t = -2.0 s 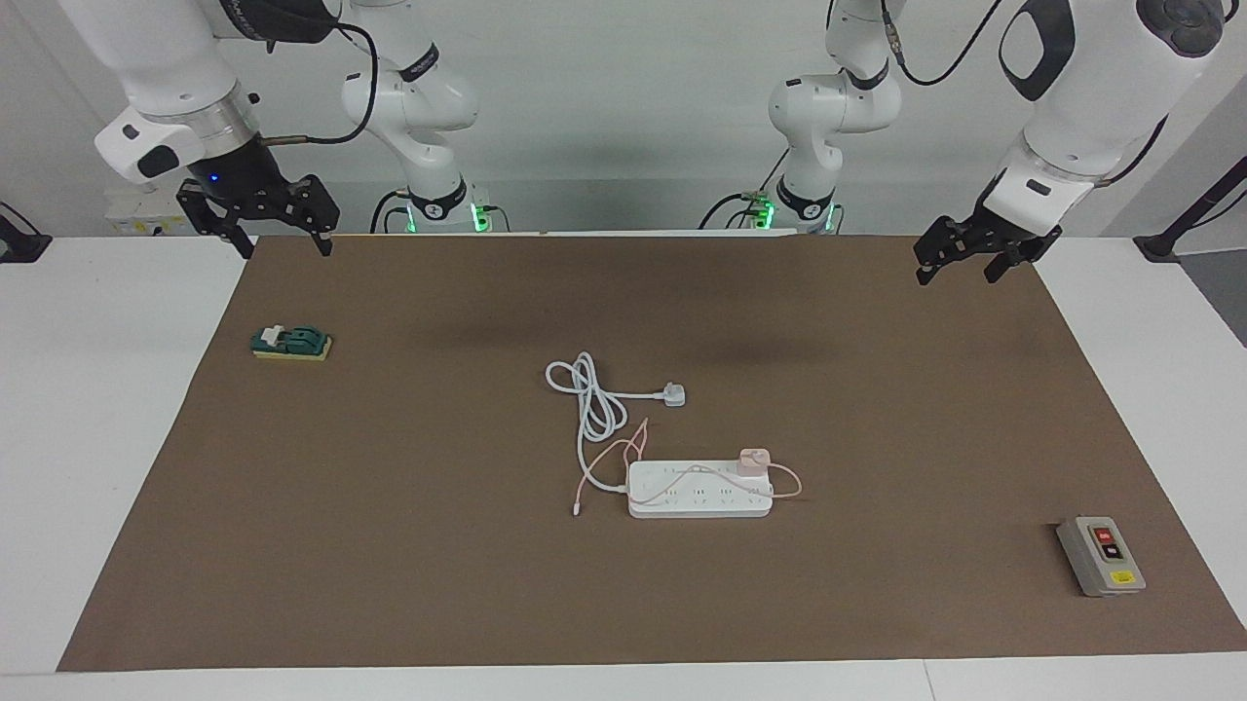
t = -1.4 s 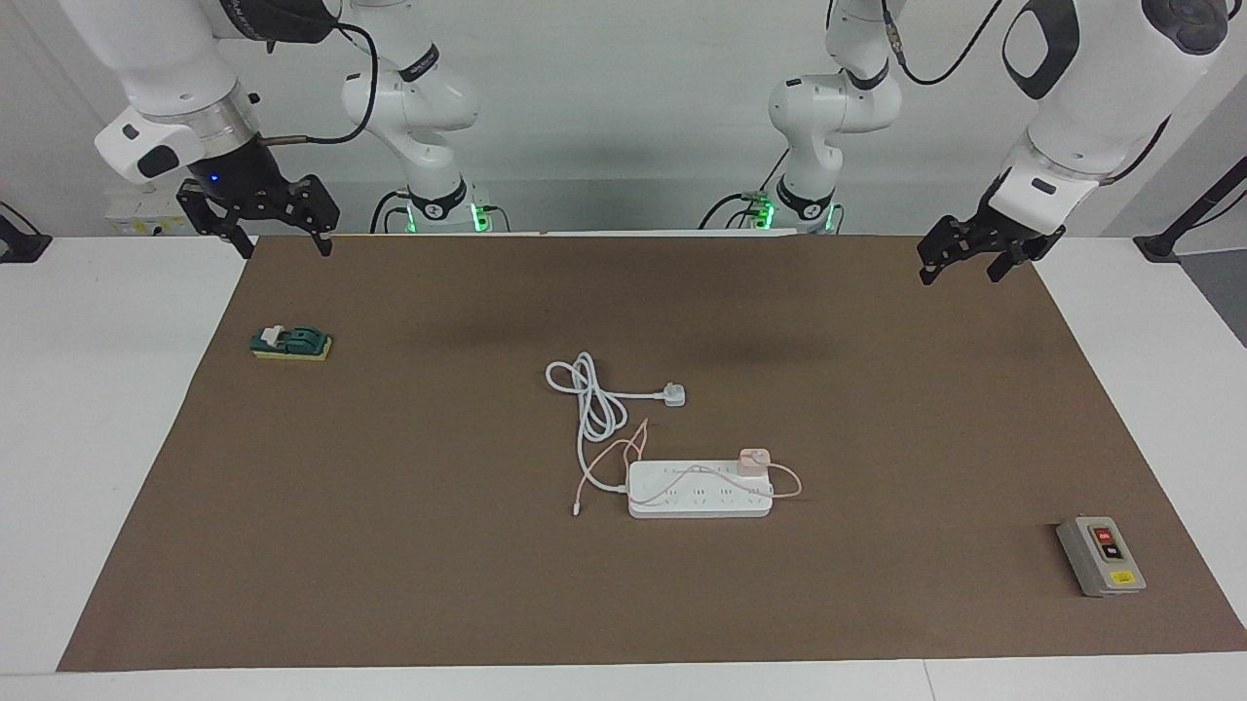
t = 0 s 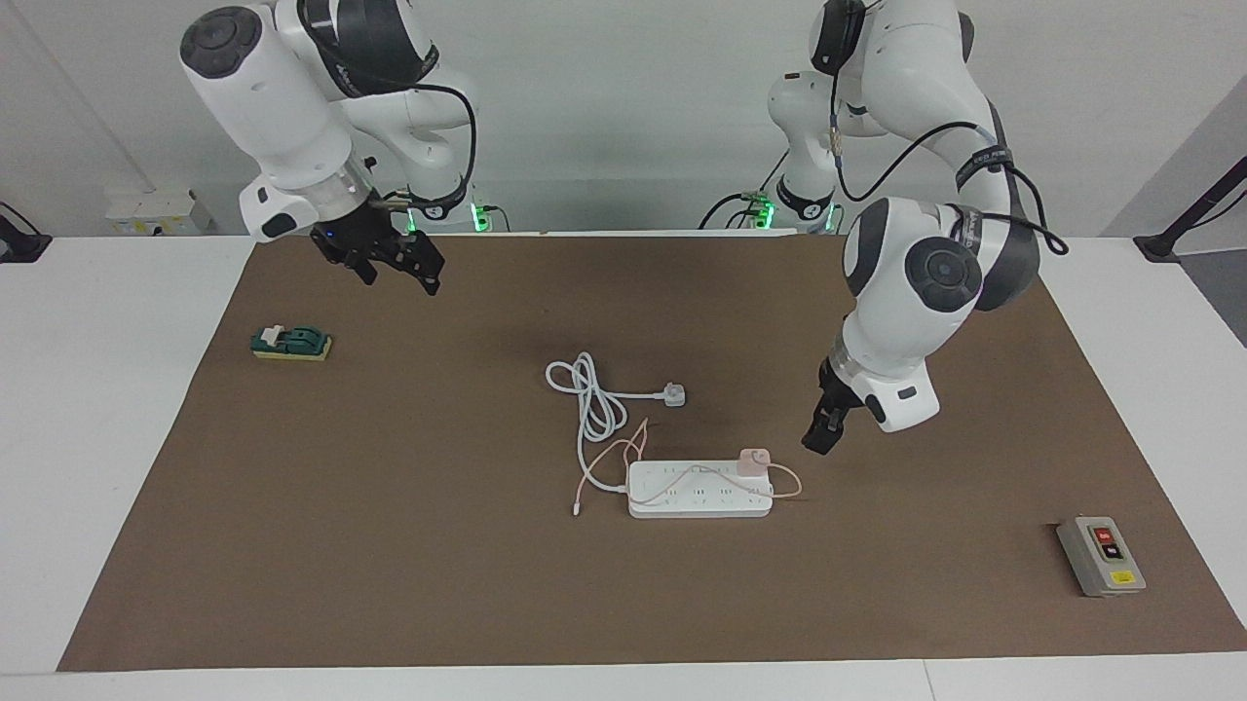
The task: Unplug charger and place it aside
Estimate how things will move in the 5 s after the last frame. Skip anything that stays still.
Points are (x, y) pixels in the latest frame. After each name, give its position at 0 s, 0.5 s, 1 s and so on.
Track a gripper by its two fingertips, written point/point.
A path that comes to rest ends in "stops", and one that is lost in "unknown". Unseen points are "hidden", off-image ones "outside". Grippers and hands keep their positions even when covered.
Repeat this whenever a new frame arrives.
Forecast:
pink charger with cable: (754, 461) (754, 461) (754, 461) (754, 461) (754, 461) (754, 461) (754, 461) (754, 461) (754, 461) (775, 453) (877, 416)
robot's left gripper: (813, 441)/(829, 389) (785, 482)/(780, 428) (774, 490)/(770, 438) (761, 487)/(758, 439) (757, 481)/(755, 448) (757, 474)/(755, 457) (757, 474)/(755, 457) (757, 474)/(755, 457) (756, 474)/(756, 457) (761, 470)/(761, 453) (880, 429)/(880, 410)
robot's right gripper: (374, 280)/(431, 289) (514, 337)/(550, 367) (608, 388)/(630, 434) (636, 423)/(655, 472) (643, 452)/(660, 502) (646, 460)/(661, 510) stops

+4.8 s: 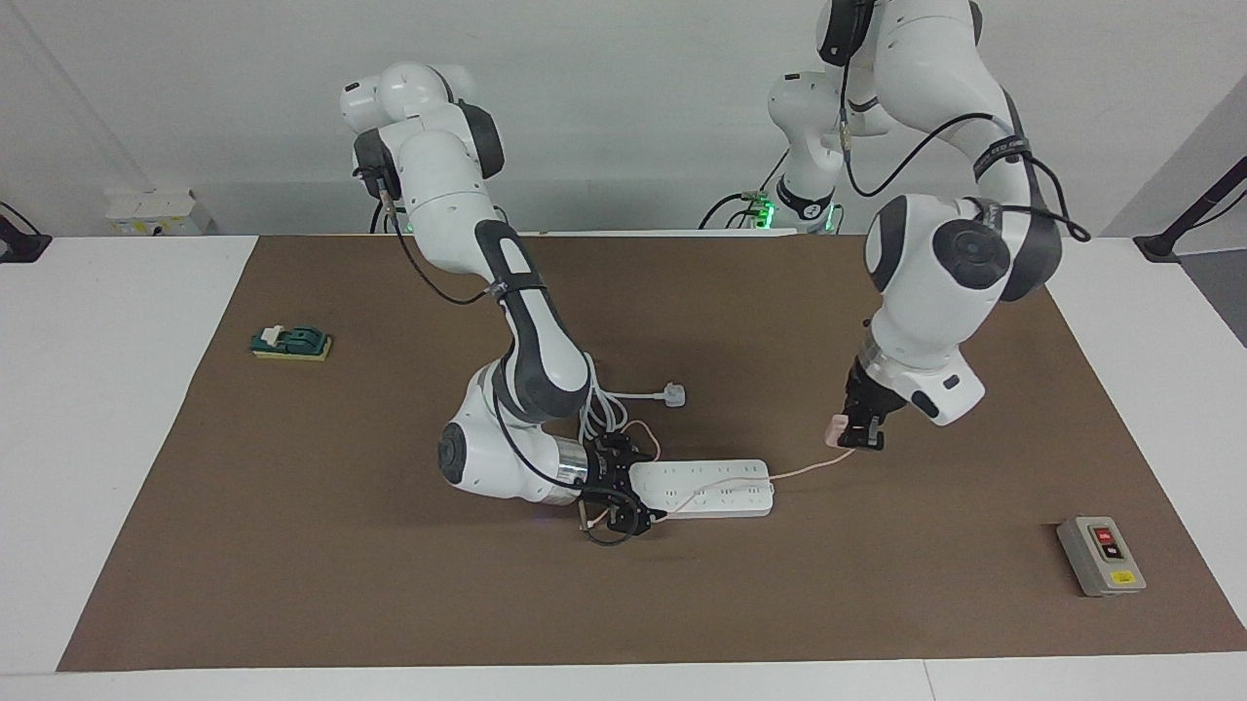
pink charger with cable: (842, 430) (935, 393) (971, 374) (972, 367) (971, 387) (992, 468) (996, 481) stops
robot's left gripper: (848, 444)/(847, 426) (941, 405)/(943, 388) (981, 383)/(985, 368) (964, 373)/(972, 360) (974, 375)/(989, 352) (965, 372)/(1001, 342) (947, 323)/(998, 306) (931, 276)/(991, 268) (930, 254)/(993, 250) (934, 260)/(999, 258) (934, 261)/(999, 259)
robot's right gripper: (648, 463)/(661, 513) (653, 461)/(665, 512) (610, 420)/(620, 478) (506, 354)/(515, 412) (408, 301)/(434, 344) (321, 292)/(382, 310) (254, 280)/(332, 277) (239, 251)/(311, 247) stops

